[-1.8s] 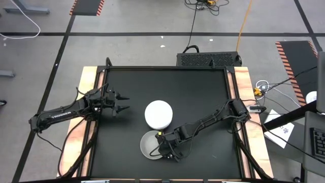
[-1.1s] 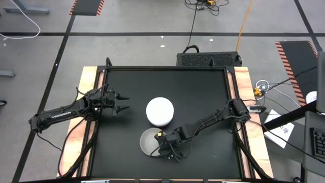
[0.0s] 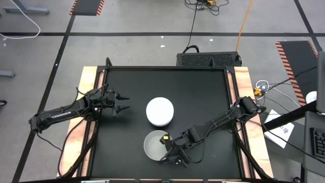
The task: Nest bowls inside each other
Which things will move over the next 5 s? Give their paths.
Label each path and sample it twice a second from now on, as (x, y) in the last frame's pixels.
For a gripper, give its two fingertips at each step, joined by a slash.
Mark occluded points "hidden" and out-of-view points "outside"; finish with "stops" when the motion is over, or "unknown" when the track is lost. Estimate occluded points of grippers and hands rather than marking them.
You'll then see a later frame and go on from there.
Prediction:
gray bowl: (157, 145) (164, 134) (172, 124) (179, 113) (188, 106) (194, 101) (194, 101) (193, 101) (192, 101) (189, 100) (182, 100)
right gripper: (164, 155)/(165, 157) (170, 145)/(172, 147) (177, 135)/(178, 137) (184, 126)/(185, 127) (191, 118)/(192, 119) (197, 112)/(198, 113) (197, 112)/(198, 113) (196, 112)/(197, 113) (196, 112)/(197, 114) (194, 113)/(195, 114) (189, 111)/(190, 112)

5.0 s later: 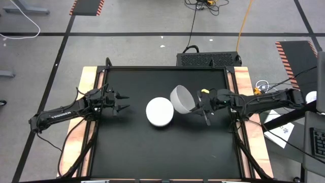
gray bowl: (182, 100) (171, 99) (166, 101) (161, 103) (160, 102) (158, 106) (157, 108) (157, 109) (157, 109) (159, 108) (161, 108)
right gripper: (189, 111)/(190, 112) (178, 110)/(179, 111) (173, 111)/(173, 113) (168, 113)/(168, 115) (167, 113)/(167, 115) (164, 116)/(165, 118) (163, 117)/(164, 119) stops

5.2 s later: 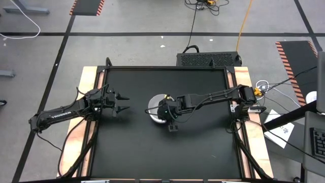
left gripper: (130, 99)/(130, 107) (130, 99)/(130, 107) (130, 99)/(130, 107) (132, 97)/(131, 105) (138, 96)/(137, 104) (151, 101)/(150, 109) (155, 103)/(154, 111) (156, 104)/(155, 112) stops

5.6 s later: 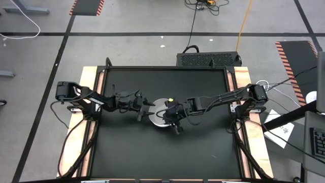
left gripper: (156, 105)/(155, 113) (156, 105)/(155, 113) (156, 105)/(155, 113) (156, 106)/(155, 114) (156, 106)/(155, 114) (156, 105)/(155, 113) (156, 105)/(155, 113) (155, 104)/(154, 113) (155, 104)/(154, 113) (155, 103)/(154, 111) (147, 101)/(146, 110)
right gripper: (165, 120)/(167, 124) (163, 116)/(164, 120) (166, 113)/(168, 115) (169, 112)/(170, 114) (170, 113)/(172, 115) (171, 114)/(172, 116) (172, 115)/(173, 117) (172, 115)/(173, 116) (170, 114)/(172, 116) (171, 110)/(172, 112) (176, 107)/(177, 110)

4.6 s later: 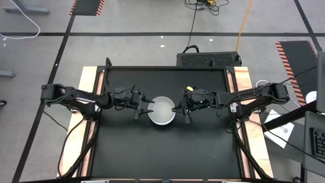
left gripper: (155, 102)/(154, 111) (145, 101)/(144, 110) (136, 100)/(135, 109) (131, 102)/(130, 111) (130, 103)/(129, 112) (130, 105)/(129, 113) (129, 106)/(128, 114) (129, 107)/(128, 115) (130, 109)/(128, 115) (131, 111)/(130, 113) (131, 111)/(131, 112)
right gripper: (171, 109)/(172, 111) (177, 107)/(178, 109) (189, 106)/(189, 108) (196, 106)/(196, 108) (197, 107)/(198, 110) (199, 109)/(199, 111) stops

